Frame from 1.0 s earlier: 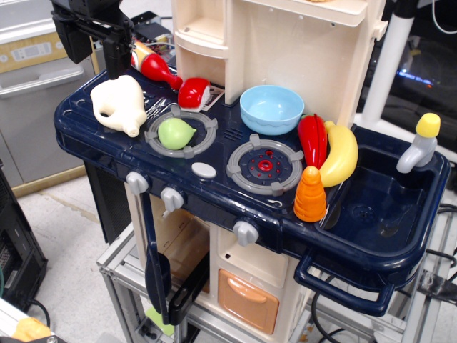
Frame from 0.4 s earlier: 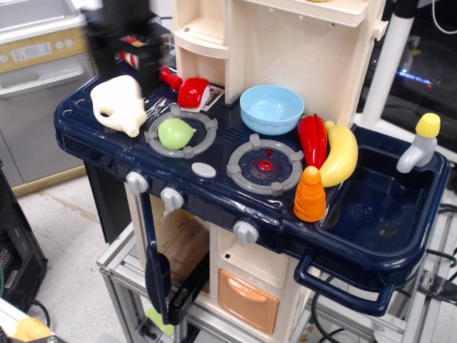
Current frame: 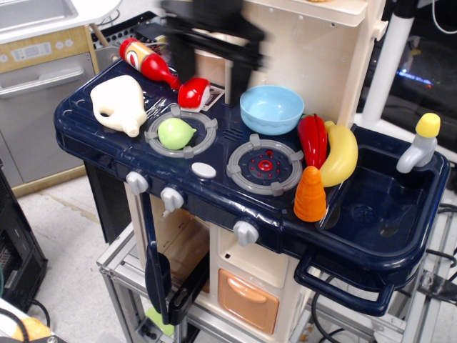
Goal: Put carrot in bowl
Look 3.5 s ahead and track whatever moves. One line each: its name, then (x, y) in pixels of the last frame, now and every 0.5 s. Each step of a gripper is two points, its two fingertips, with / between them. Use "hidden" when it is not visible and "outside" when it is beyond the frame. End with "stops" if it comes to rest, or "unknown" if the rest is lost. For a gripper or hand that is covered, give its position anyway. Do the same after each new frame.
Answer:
orange toy carrot: (310, 196) (310, 196) (310, 196) (310, 195) (312, 190) (313, 178) (303, 115) (273, 77)
black robot gripper: (184, 80)/(235, 102) (230, 117)/(287, 133) (276, 153)/(338, 165) (292, 179)/(355, 184) (284, 204)/(343, 208) (292, 193)/(334, 197) (280, 129)/(320, 134) (252, 94)/(286, 102)

